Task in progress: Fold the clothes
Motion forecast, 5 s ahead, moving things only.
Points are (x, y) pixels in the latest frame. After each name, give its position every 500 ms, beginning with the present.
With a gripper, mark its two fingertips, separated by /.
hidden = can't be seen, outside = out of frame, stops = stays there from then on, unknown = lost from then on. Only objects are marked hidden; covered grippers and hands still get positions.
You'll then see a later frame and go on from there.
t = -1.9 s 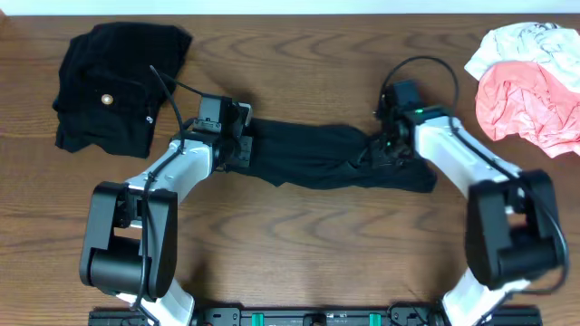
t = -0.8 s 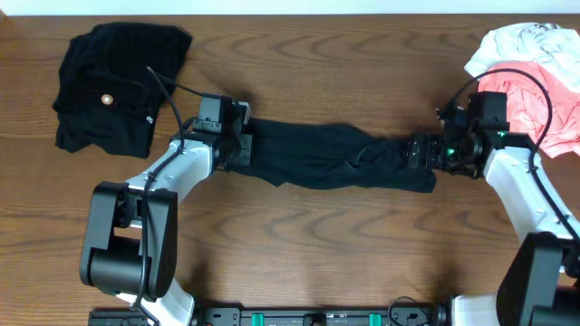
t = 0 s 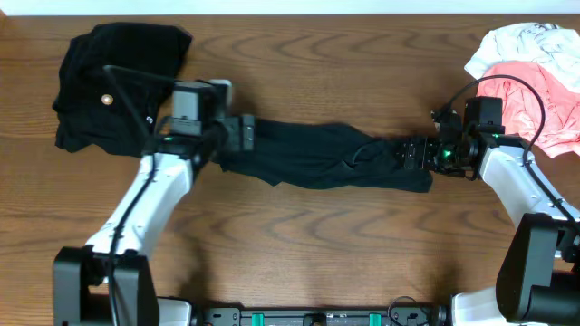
black garment: (322, 156) (322, 156) (322, 156) (310, 152) (299, 147) (288, 144) (295, 149) (309, 151) (319, 152) (330, 158) (330, 158)
robot's left gripper: (215, 118)/(253, 121) (206, 136)/(237, 132) (224, 142)/(248, 138) (251, 149)/(264, 148) (253, 153)/(253, 153) (205, 104)/(206, 104) (262, 117)/(264, 118) (319, 130)/(320, 130) (347, 144)/(362, 153) (332, 120)/(372, 141) (342, 135)/(343, 136)
robot's right gripper: (397, 153)/(431, 161) (396, 154)/(431, 161) (396, 154)/(430, 162) (396, 153)/(430, 161) (396, 153)/(430, 161) (400, 143)/(435, 149) (403, 138)/(439, 146) (417, 126)/(457, 135) (427, 121)/(470, 129) (428, 123)/(472, 132) (428, 125)/(472, 134)

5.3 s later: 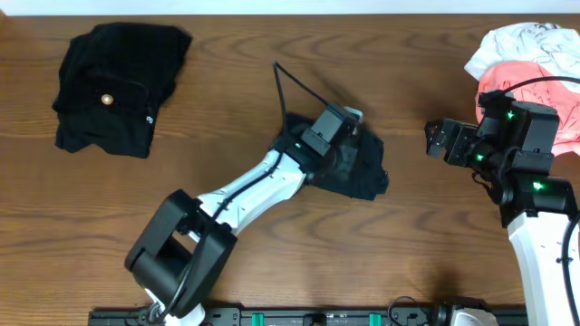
robot's left gripper: (353, 154)/(354, 154) (376, 164)/(376, 165) (359, 145)/(360, 145) (375, 154)/(376, 154) (392, 157)/(393, 158) (321, 110)/(347, 118) (298, 118)/(299, 118) (298, 140)/(299, 140) stops
robot's right gripper: (428, 125)/(472, 135) (428, 125)/(472, 135) (428, 127)/(471, 136) (428, 128)/(471, 137) (428, 129)/(471, 138) (426, 133)/(469, 143) (386, 140)/(386, 140) (356, 147)/(356, 147) (368, 158)/(368, 158) (394, 152)/(394, 152) (364, 148)/(364, 148)

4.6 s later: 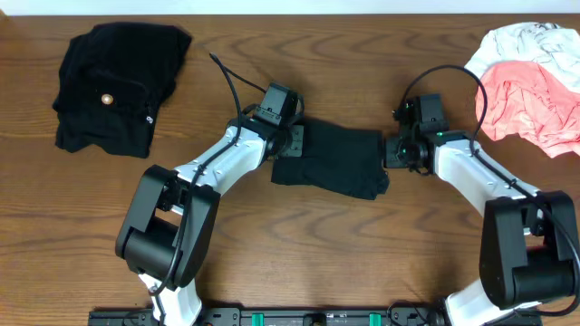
black garment: (330, 158) (330, 158) (334, 159) (342, 161) (345, 162) (346, 162) (346, 162) (346, 162) (346, 162) (347, 162) (352, 162)
robot's left gripper: (298, 140)/(299, 140) (298, 139)/(299, 140) (298, 140)/(299, 140) (298, 140)/(299, 140) (298, 140)/(299, 140) (281, 137)/(313, 141) (287, 139)/(318, 143) (296, 148)/(323, 152) (276, 141)/(304, 142) (290, 150)/(316, 151) (313, 165)/(333, 163)
robot's right gripper: (391, 153)/(391, 153) (352, 159)/(352, 159) (356, 186)/(356, 186) (376, 190)/(376, 190) (386, 178)/(386, 178) (393, 156)/(408, 155) (393, 150)/(414, 149) (400, 145)/(423, 146) stops

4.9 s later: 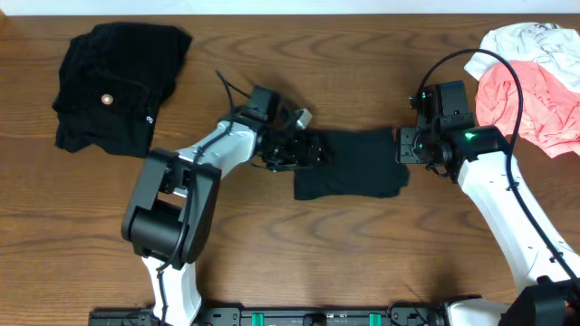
black garment: (350, 163) (359, 159) (338, 139) (331, 135) (329, 136) (326, 136) (328, 136) (305, 115) (177, 37) (101, 24) (113, 30)
robot's left gripper: (309, 163)/(334, 163) (325, 157)/(325, 156) (297, 127)/(298, 127) (288, 135)/(310, 125) (280, 135)/(306, 125) (294, 137)/(317, 128) (308, 143)/(309, 142) (278, 110)/(279, 110) (145, 9)/(145, 9) outside outside
robot's right gripper: (398, 144)/(423, 144) (400, 150)/(423, 150) (408, 144)/(410, 144) (374, 123)/(374, 123) (349, 123)/(349, 123) (338, 125)/(338, 125) (337, 126)/(337, 126) (379, 87)/(418, 87) (381, 105)/(421, 106) (377, 107)/(417, 107) (374, 109)/(414, 109)

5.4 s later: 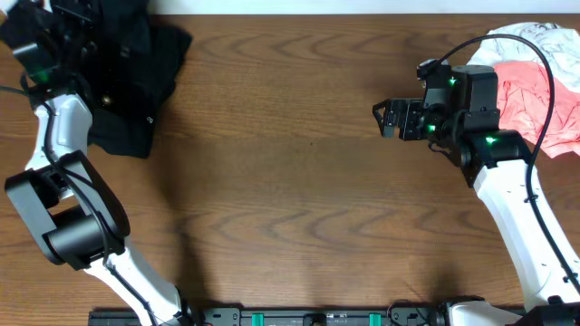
black garment: (112, 33) (125, 5) (129, 32) (128, 46) (127, 53) (125, 60) stops
robot's left gripper: outside outside (105, 26)/(105, 25) (102, 48)/(102, 47) (101, 76)/(102, 73) (50, 103)/(66, 64) (54, 83)/(103, 59) (218, 131)/(263, 139) (247, 155)/(288, 169) (247, 156)/(288, 170) (189, 162)/(235, 171)
robot's right gripper: (375, 109)/(415, 108) (377, 111)/(417, 111) (377, 111)/(417, 111) (377, 110)/(418, 111) (376, 111)/(416, 112) (374, 113)/(414, 113) (388, 122)/(433, 123) (407, 170)/(456, 168) (404, 199)/(452, 195) stops

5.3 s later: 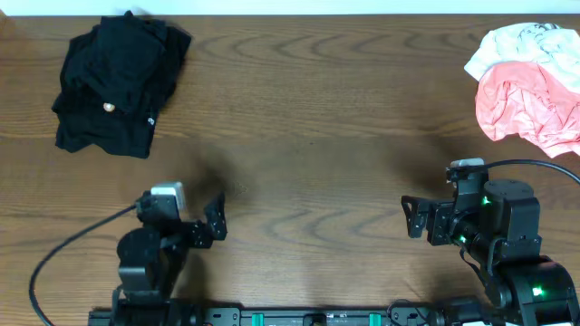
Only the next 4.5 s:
robot's right gripper: (404, 199)/(452, 195) (404, 199)/(452, 196) (404, 199)/(452, 196) (404, 199)/(452, 196) (403, 215)/(451, 203) (392, 219)/(436, 206) stops

